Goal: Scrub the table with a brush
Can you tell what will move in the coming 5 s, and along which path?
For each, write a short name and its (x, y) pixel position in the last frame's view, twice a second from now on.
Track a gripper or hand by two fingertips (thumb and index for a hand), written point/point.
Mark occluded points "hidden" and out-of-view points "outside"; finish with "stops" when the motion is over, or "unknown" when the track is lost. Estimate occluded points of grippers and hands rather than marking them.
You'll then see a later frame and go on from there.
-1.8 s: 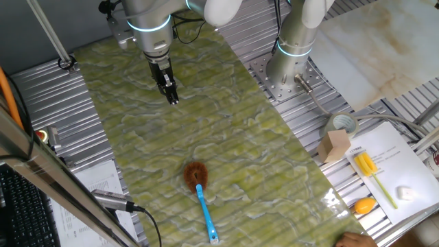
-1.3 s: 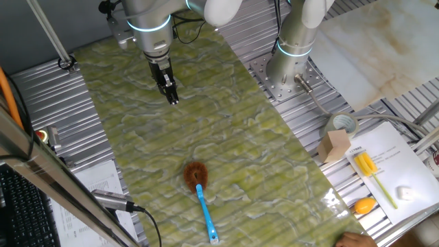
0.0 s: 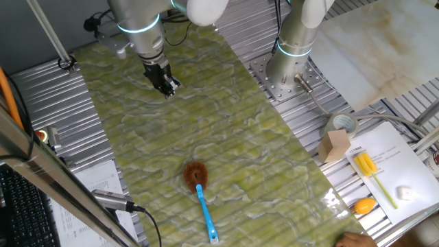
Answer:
gripper: (168, 96)/(166, 95) (171, 109)/(171, 109) (173, 117)/(173, 117) (172, 120)/(172, 120) (172, 119)/(172, 119) (174, 127)/(174, 127) (175, 149)/(175, 149) (176, 149)/(176, 149) (175, 149)/(175, 149) (183, 168)/(177, 169) (190, 184)/(184, 185)

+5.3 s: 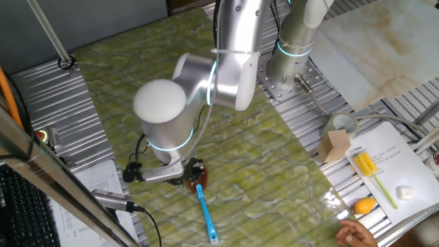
human hand: (347, 238)/(340, 222) (347, 238)/(340, 222) (346, 239)/(340, 223) (346, 239)/(340, 223) (345, 239)/(340, 223) (345, 239)/(340, 224) (346, 240)/(341, 225) (345, 243)/(339, 232) (358, 233)/(353, 226) (372, 214)/(370, 200) (359, 215)/(358, 198)
gripper: (190, 183)/(184, 185) (190, 184)/(184, 186) (204, 187)/(192, 193) (213, 198)/(201, 203) (215, 203)/(203, 207) (212, 204)/(206, 207) (215, 210)/(209, 213) (217, 213)/(210, 215) (218, 214)/(206, 218) (218, 217)/(206, 221) (216, 218)/(204, 222)

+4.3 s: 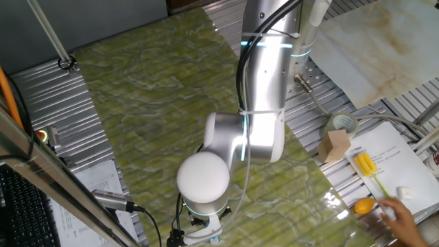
blue-handled brush with brown bristles: (201, 197) (201, 197) (201, 197) (202, 197) (203, 198) (204, 198) (203, 194) (202, 187) (201, 178) (199, 158) (198, 149)
orange toy fruit: (364, 206) (364, 206) (365, 210) (371, 213) stops
human hand: (382, 215)/(379, 202) (357, 213)/(356, 197) (361, 218)/(360, 200) (369, 214)/(364, 202) (372, 212)/(364, 202) (371, 213)/(364, 202) (378, 209)/(368, 200) (372, 211)/(368, 200) (368, 213)/(367, 200) (366, 213)/(365, 200) (373, 210)/(365, 200)
gripper: (218, 216)/(206, 220) (217, 216)/(205, 220) (217, 218)/(205, 222) (217, 218)/(205, 222) (216, 218)/(206, 222) (214, 219)/(208, 221) (211, 216)/(206, 217) (211, 209)/(206, 211) (208, 197)/(204, 198) (206, 177)/(201, 178) (206, 166)/(202, 167)

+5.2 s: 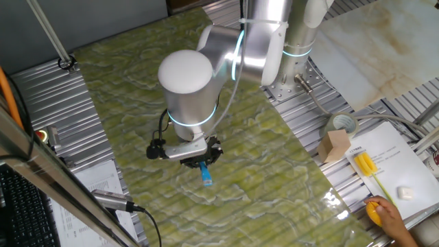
blue-handled brush with brown bristles: (198, 148) (200, 148) (198, 145) (198, 144) (201, 148) (205, 151) (205, 154) (198, 153) (193, 153) (198, 155) (206, 159)
orange toy fruit: (375, 213) (373, 213) (372, 212) (372, 211) (371, 210) (370, 210) (368, 211) (367, 210) (365, 205) stops
human hand: (377, 209)/(365, 201) (373, 209)/(364, 201) (371, 209)/(364, 199) (369, 208)/(364, 197) (368, 208)/(364, 197) (367, 208)/(363, 197) (365, 209)/(361, 198) (364, 209)/(361, 198) (362, 207)/(364, 193) stops
gripper: (206, 166)/(202, 167) (206, 167)/(202, 167) (205, 160)/(200, 161) (203, 163)/(199, 164) (205, 166)/(201, 166) (209, 170)/(205, 170) (209, 171)/(205, 171) (203, 171)/(199, 172) (200, 171)/(196, 172) (205, 171)/(200, 172) (210, 174)/(205, 175)

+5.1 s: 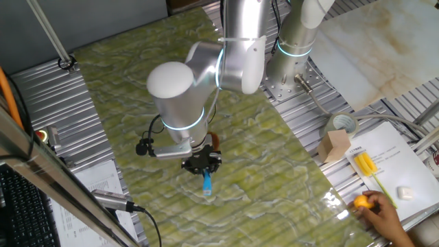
blue-handled brush with brown bristles: (208, 160) (212, 161) (207, 158) (195, 153) (192, 149) (199, 147) (211, 156) (217, 160) (219, 159) (214, 155) (206, 148)
yellow sponge brush with green handle: (373, 176) (373, 176) (373, 176) (373, 176) (369, 177) (358, 182) (353, 187) stops
human hand: (359, 209)/(363, 193) (357, 211)/(360, 194) (367, 209)/(369, 193) (383, 204)/(385, 191) (386, 200)/(388, 189) (368, 195)/(370, 189) (369, 227)/(375, 218) (365, 227)/(370, 218) (361, 225)/(368, 218) (367, 219)/(374, 213) (378, 212)/(383, 208)
gripper: (210, 175)/(206, 176) (211, 176)/(207, 176) (209, 172)/(204, 172) (199, 169)/(195, 170) (197, 163)/(193, 165) (205, 164)/(200, 165) (210, 171)/(206, 171) (213, 177)/(209, 176) (212, 174)/(208, 173) (210, 170)/(206, 169) (208, 164)/(203, 164)

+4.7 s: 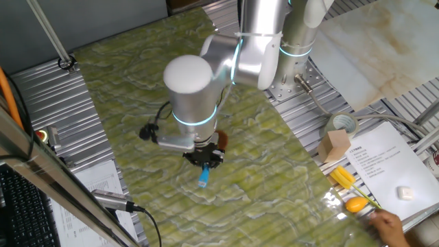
blue-handled brush with brown bristles: (212, 154) (202, 144) (202, 143) (210, 147) (217, 151) (219, 152) (217, 153) (204, 149) (198, 149) (201, 154) (210, 162)
human hand: (372, 216)/(378, 211) (382, 209)/(386, 207) (383, 209)/(388, 207) (384, 210)/(388, 207) (384, 211)/(388, 208) (382, 212)/(386, 209) stops
gripper: (209, 168)/(205, 167) (207, 163)/(202, 163) (209, 161)/(204, 162) (213, 163)/(208, 164) (215, 166)/(211, 166) (216, 166)/(211, 165) (213, 166)/(209, 166) (207, 166)/(202, 166) (204, 166)/(200, 167) (207, 172)/(202, 173) (211, 179)/(206, 179)

